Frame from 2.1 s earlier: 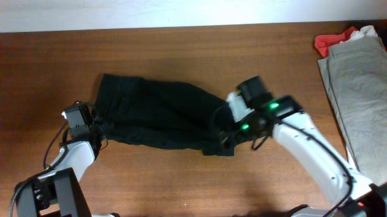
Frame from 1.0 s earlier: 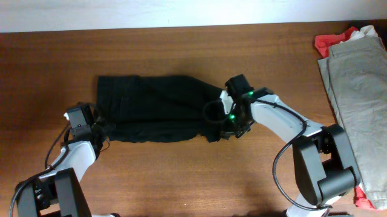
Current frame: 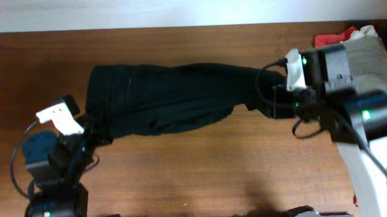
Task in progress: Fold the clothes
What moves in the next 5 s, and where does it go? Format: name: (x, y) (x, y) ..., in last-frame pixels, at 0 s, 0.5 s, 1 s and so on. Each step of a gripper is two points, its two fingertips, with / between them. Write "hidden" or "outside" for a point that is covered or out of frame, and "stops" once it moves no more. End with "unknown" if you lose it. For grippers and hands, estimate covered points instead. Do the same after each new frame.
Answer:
black shorts: (171, 98) (190, 167) (189, 126) (186, 104) (180, 103) (175, 102) (182, 105) (184, 104) (196, 103) (188, 104) (171, 106)
robot's left gripper: (101, 105)/(101, 105) (129, 170)/(130, 170) (129, 132)/(129, 132) (114, 93)/(114, 93) (115, 77)/(115, 77) (121, 103)/(121, 103) (125, 115)/(125, 115) (125, 116)/(127, 115) (131, 116)/(132, 116) stops
robot's right gripper: (275, 99)/(275, 99) (273, 160)/(273, 160) (257, 129)/(257, 129) (271, 105)/(272, 105) (250, 79)/(251, 79) (216, 143)/(240, 137) (261, 118)/(288, 127) (237, 106)/(253, 112) (255, 86)/(255, 86) (224, 92)/(225, 92) (183, 84)/(183, 84)

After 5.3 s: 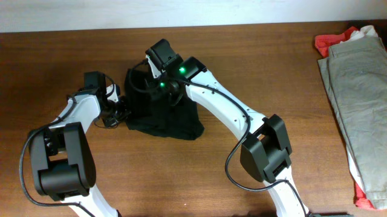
black shorts: (161, 107) (160, 107) (159, 106) (159, 105) (162, 105) (169, 104) (165, 103) (145, 98) (53, 116) (18, 141) (17, 146)
robot's left gripper: (132, 116)/(132, 116) (132, 116)/(132, 116) (113, 116)/(132, 101) (128, 93)/(141, 78) (113, 104)/(125, 88) (137, 96)/(152, 85) (151, 93)/(167, 85) (155, 92)/(156, 92) (23, 110)/(23, 108) outside outside
robot's right gripper: (153, 91)/(153, 91) (120, 96)/(144, 87) (181, 93)/(189, 92) (173, 103)/(186, 101) (185, 98)/(197, 97) (191, 98)/(202, 97) (189, 98)/(200, 97) (197, 76)/(198, 76) (210, 69)/(210, 69) (179, 95)/(179, 95) (176, 98)/(181, 94)

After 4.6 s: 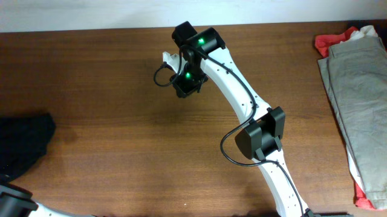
black shorts: (15, 146) (17, 146) (20, 145) (21, 145) (13, 144) (14, 136) (22, 127) (24, 126) (21, 130) (17, 135) (14, 143)
robot's left gripper: outside outside outside (53, 167)/(53, 167) (27, 167)/(27, 167) (40, 152)/(51, 129) (49, 84)/(62, 71) (26, 173)/(42, 146) outside/(4, 149) (0, 160)/(0, 160) outside
robot's right gripper: (179, 96)/(179, 96) (176, 98)/(182, 94) (179, 105)/(183, 102) (182, 111)/(186, 109) (183, 112)/(187, 110) (190, 105)/(193, 103) (207, 67)/(229, 58) (184, 102)/(198, 93) (166, 119)/(178, 109) stops

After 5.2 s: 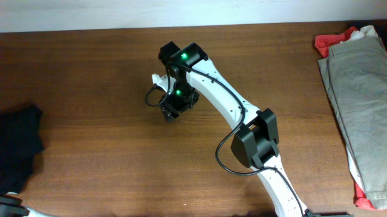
robot's left gripper: outside outside (94, 67)/(120, 56) (59, 40)/(99, 28) (62, 43)/(102, 32) (50, 64)/(93, 58) (52, 138)/(91, 130) (75, 138)/(111, 131) (84, 142)/(118, 136) stops
robot's right gripper: (167, 121)/(179, 112) (165, 123)/(184, 108) (262, 53)/(290, 48) (280, 42)/(315, 33) (280, 42)/(315, 33) (280, 42)/(315, 32) (279, 42)/(315, 32) (279, 42)/(315, 33) (279, 42)/(315, 33) (282, 38)/(318, 28) (294, 106)/(343, 89)

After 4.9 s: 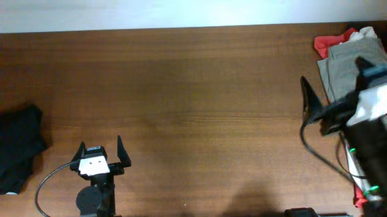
robot's right gripper: (302, 76)/(356, 57) (267, 132)/(304, 117) (260, 135)/(293, 123) (258, 138)/(289, 127) stops

